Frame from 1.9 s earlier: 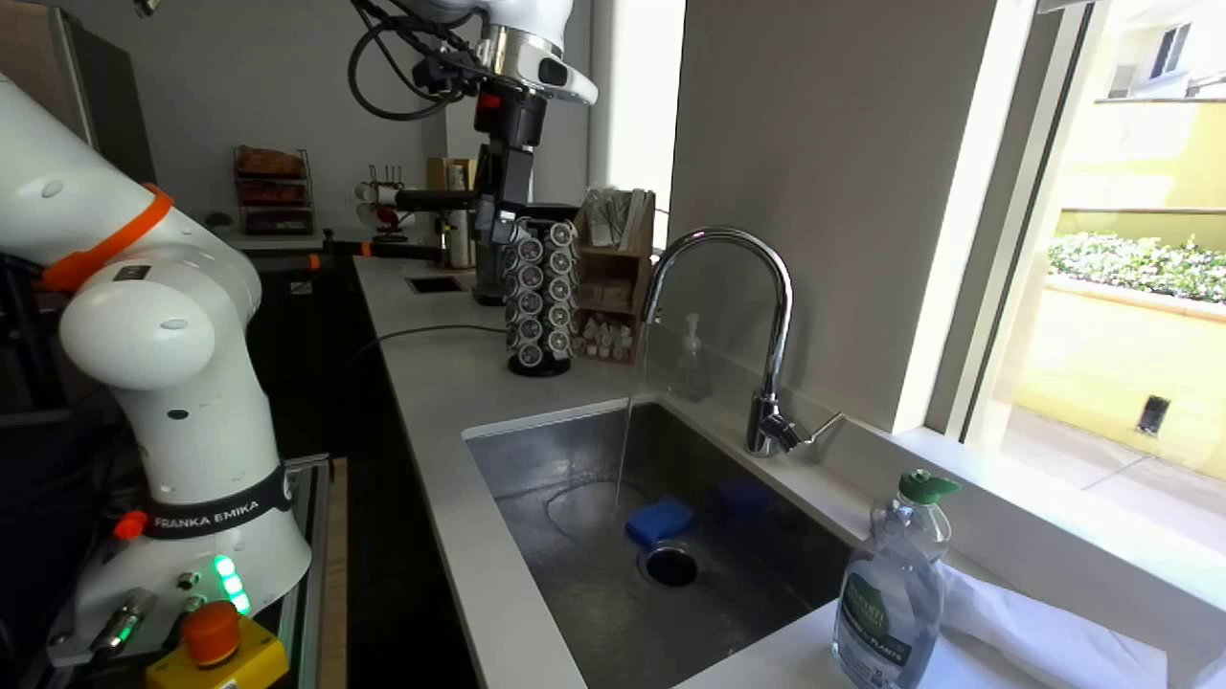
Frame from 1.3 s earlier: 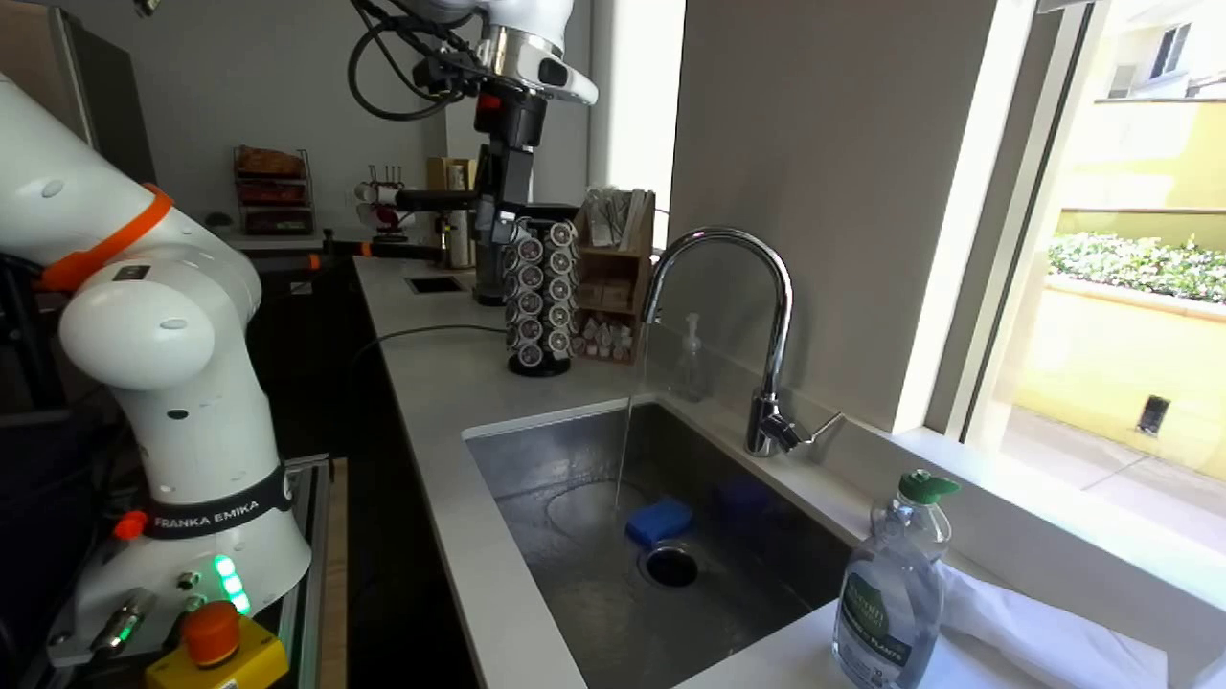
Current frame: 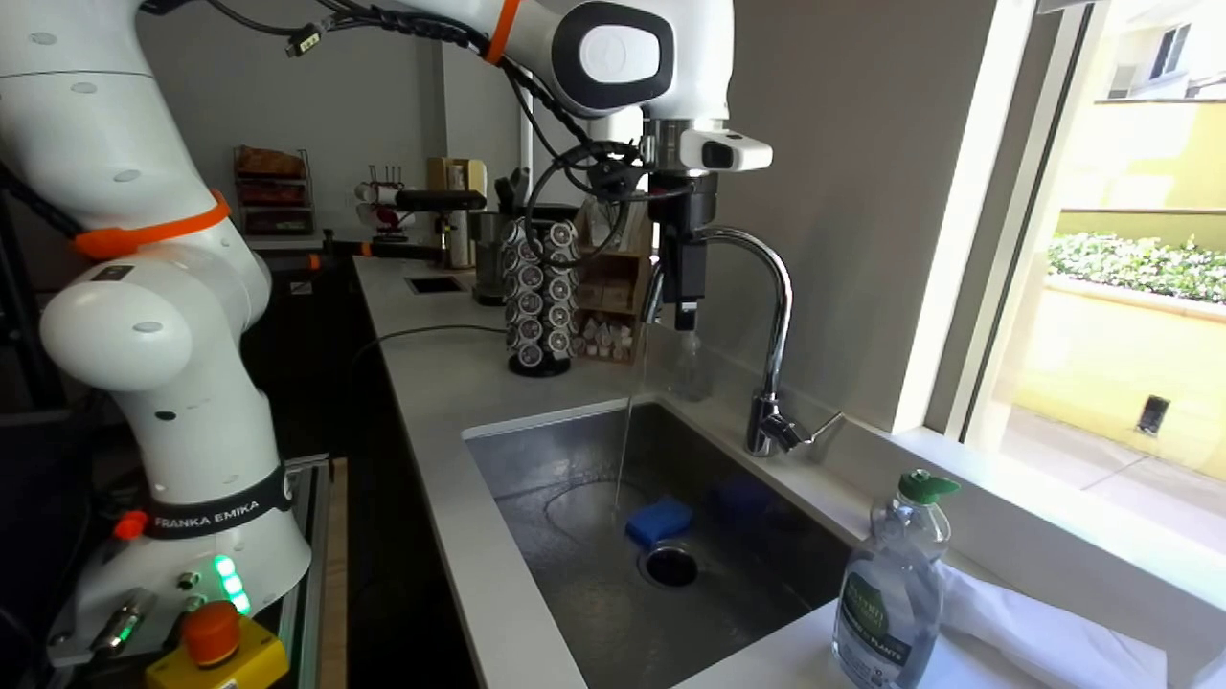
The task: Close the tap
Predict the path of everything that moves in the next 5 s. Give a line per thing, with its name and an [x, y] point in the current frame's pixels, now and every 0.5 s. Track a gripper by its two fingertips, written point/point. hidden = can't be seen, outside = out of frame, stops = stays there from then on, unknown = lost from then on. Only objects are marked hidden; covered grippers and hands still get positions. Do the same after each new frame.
gripper: [686, 330]/[671, 306] [736, 338]/[723, 312] [802, 363]/[780, 332] [825, 372]/[798, 342] [826, 371]/[798, 341] [826, 371]/[798, 341] [853, 384]/[809, 353] [879, 405]/[825, 373] [873, 418]/[823, 386] [875, 422]/[826, 389] [872, 431]/[824, 398]

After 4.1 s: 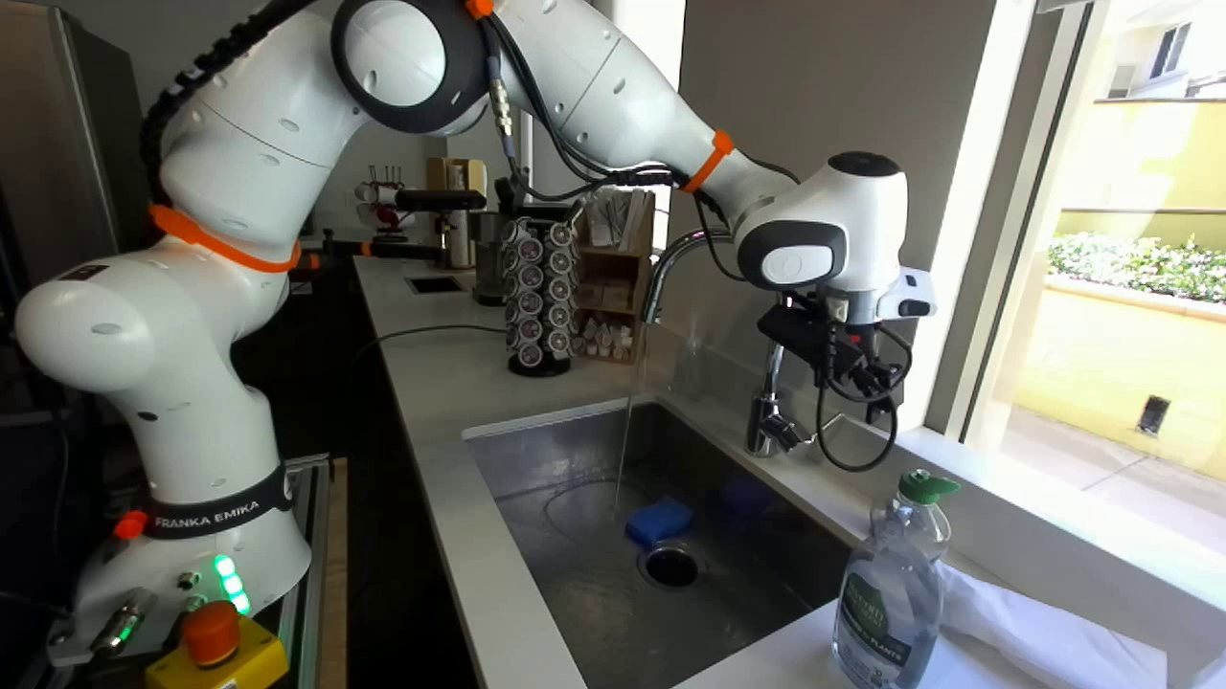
gripper: [871, 421]/[822, 388] [875, 422]/[826, 389] [871, 434]/[823, 401] [871, 434]/[828, 406] [855, 427]/[839, 416] [851, 425]/[828, 409] [846, 422]/[839, 418] [845, 420]/[838, 415] [842, 415]/[835, 411] [832, 407]/[825, 403] [818, 412]/[811, 407]

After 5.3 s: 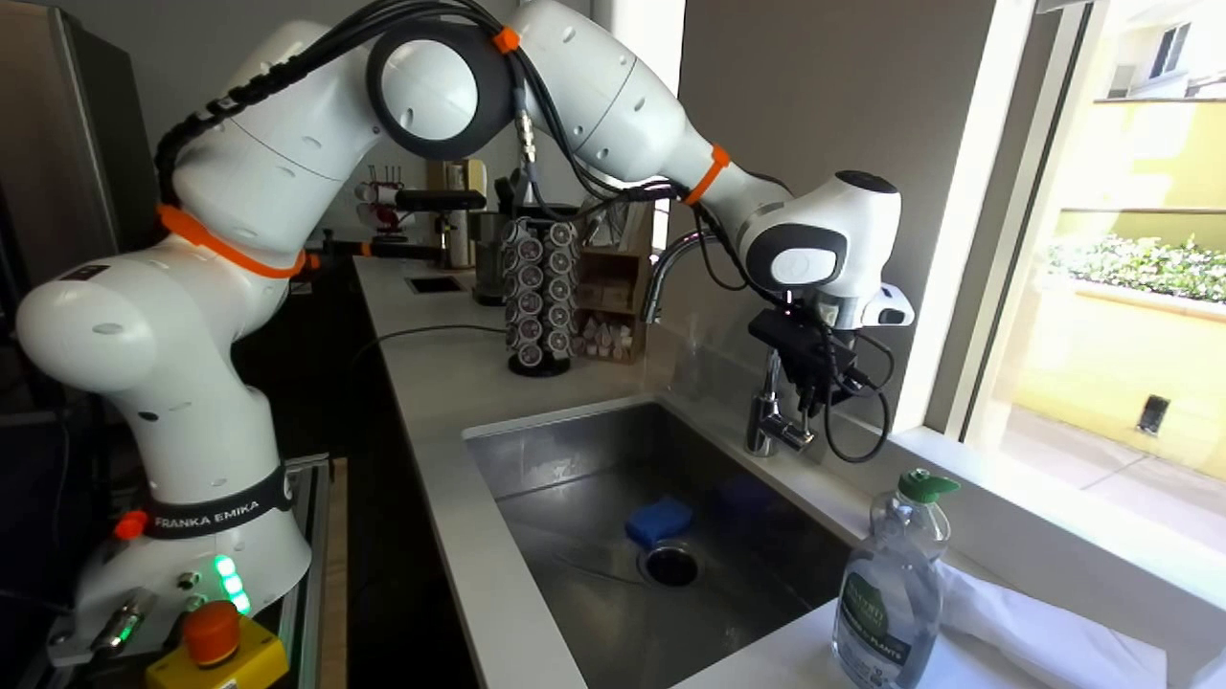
gripper: [812, 417]/[805, 412] [812, 417]/[805, 413] [812, 416]/[805, 412] [810, 415]/[803, 410] [810, 411]/[802, 408] [811, 405]/[804, 402] [789, 398]/[777, 392] [807, 405]/[775, 389] [825, 409]/[775, 385] [823, 396]/[774, 375] [818, 396]/[769, 374]

